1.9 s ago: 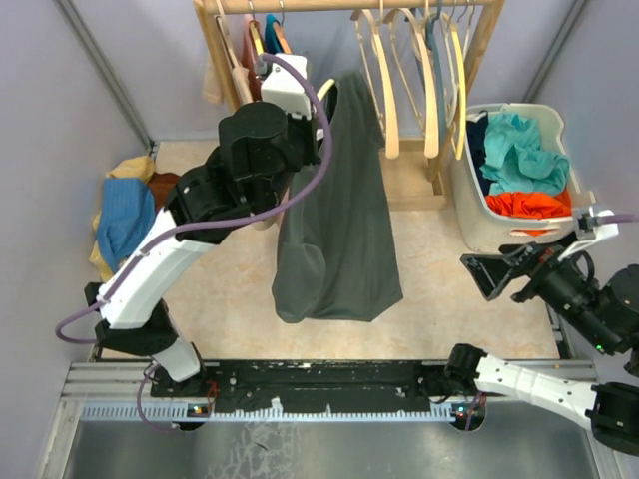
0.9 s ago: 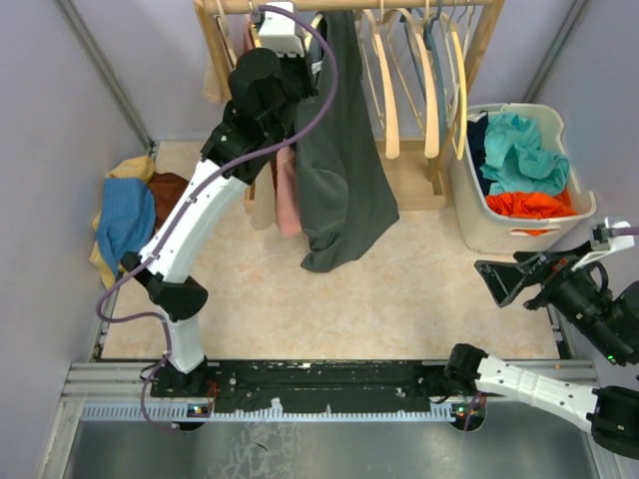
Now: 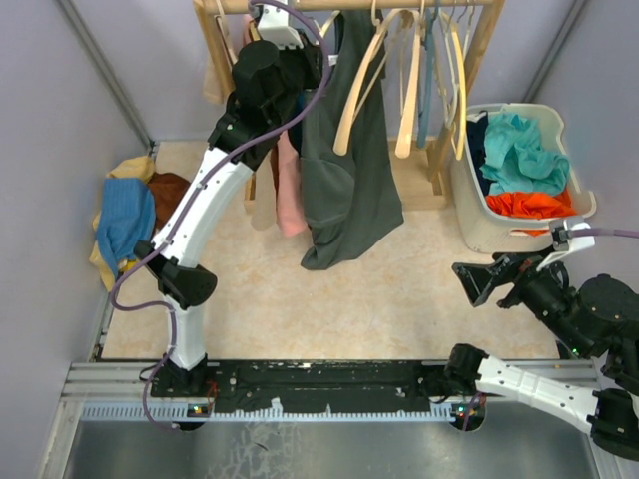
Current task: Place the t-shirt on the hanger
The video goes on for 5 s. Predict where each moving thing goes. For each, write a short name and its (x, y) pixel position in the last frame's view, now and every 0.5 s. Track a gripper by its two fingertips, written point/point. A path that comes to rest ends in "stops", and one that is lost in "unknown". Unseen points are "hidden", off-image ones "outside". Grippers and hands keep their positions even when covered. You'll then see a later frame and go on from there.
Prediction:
dark grey t-shirt: (346, 160) (343, 160) (344, 165) (344, 171) (339, 172) (339, 172) (339, 172) (339, 172) (336, 171) (341, 167) (348, 166)
cream hanger: (326, 30) (316, 34) (313, 42) (310, 52) stops
teal shirt on hanger: (296, 115) hidden hidden (297, 112) (291, 110) (291, 110) (291, 110) (291, 110) (292, 111) (301, 123) (308, 132)
empty wooden hanger: (363, 78) (361, 80) (365, 81) (367, 82) (369, 82) (376, 82) (379, 82) (381, 80) stops
robot's left gripper: (317, 46)/(320, 46) (307, 50)/(311, 50) (301, 56)/(312, 56) (297, 51)/(313, 52) (234, 90)/(259, 95) (236, 193)/(257, 197) (246, 245)/(264, 248) (257, 267)/(272, 270) (268, 268)/(281, 272) stops
robot's right gripper: (455, 261)/(491, 252) (448, 262)/(484, 252) (432, 267)/(467, 257) (401, 272)/(437, 263) (378, 267)/(413, 264) (371, 245)/(401, 245) (365, 200)/(394, 200) (360, 190)/(389, 188) (362, 180)/(362, 180) (352, 138)/(352, 138) (344, 134)/(349, 136)

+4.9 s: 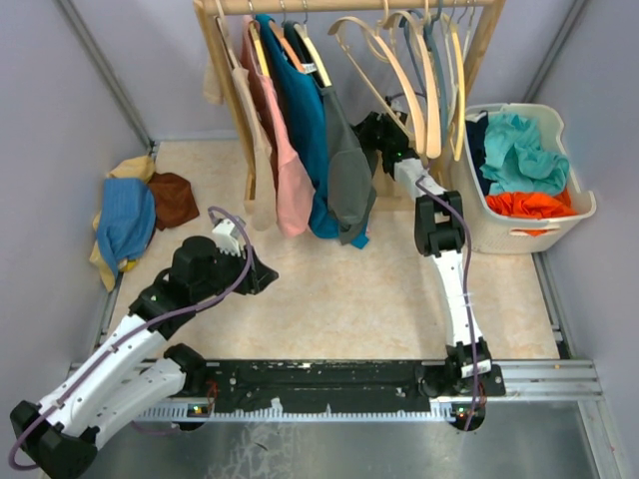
dark grey t-shirt: (348, 166) (344, 168) (343, 168) (344, 168) (344, 168) (344, 167) (344, 166) (344, 165) (349, 159) (355, 146) (351, 151)
robot's left gripper: (266, 271)/(278, 274) (259, 263)/(274, 266) (243, 257)/(259, 260) (228, 238)/(248, 242) (215, 229)/(240, 233) (220, 215)/(246, 220) (211, 215)/(238, 220) (210, 216)/(237, 222) (207, 215)/(234, 221) (205, 215)/(232, 221) (202, 212)/(229, 219)
robot's right gripper: (346, 134)/(348, 135) (342, 147)/(359, 156) (351, 154)/(364, 165) (365, 169)/(380, 178) (369, 225)/(391, 229) (339, 196)/(359, 187) (312, 134)/(336, 129) (320, 110)/(344, 105) (335, 111)/(344, 110) (355, 103)/(365, 101) (346, 108)/(354, 106)

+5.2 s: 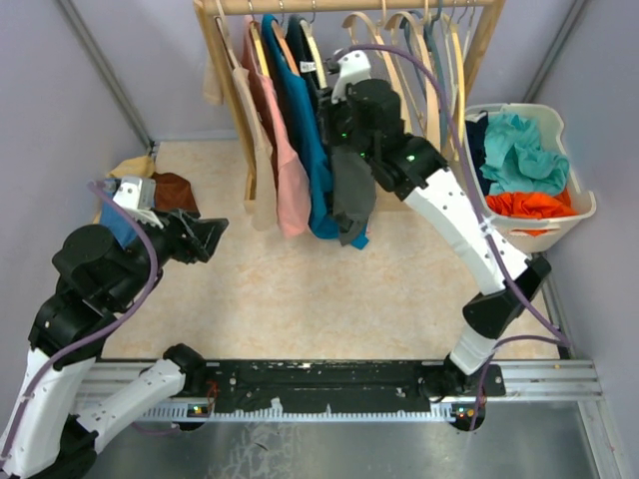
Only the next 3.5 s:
dark grey t-shirt: (347, 156) (316, 156) (307, 146) (303, 141) (309, 150) (313, 152) stops
cream hanger: (313, 51) (271, 52) (255, 52) (260, 50) stops
teal shirt on hanger: (309, 134) (282, 145) (269, 148) (266, 148) (272, 148) stops
pink shirt on hanger: (284, 144) (262, 150) (250, 151) (243, 150) (253, 152) (259, 152) stops
beige shirt on hanger: (250, 125) (238, 125) (229, 124) (224, 123) (234, 125) stops
robot's left gripper: (200, 211)/(227, 218) (190, 211)/(218, 218) (191, 211)/(218, 219) (192, 212)/(219, 220) (195, 210)/(222, 218) (211, 213)/(238, 219) (219, 227)/(252, 233) (237, 247)/(267, 252)
robot's right gripper: (317, 116)/(324, 114) (260, 123)/(266, 121) (244, 126)/(250, 123) (237, 143)/(261, 131) (251, 144)/(288, 127) (311, 182)/(351, 166) (348, 243)/(384, 229) (379, 252)/(416, 246)

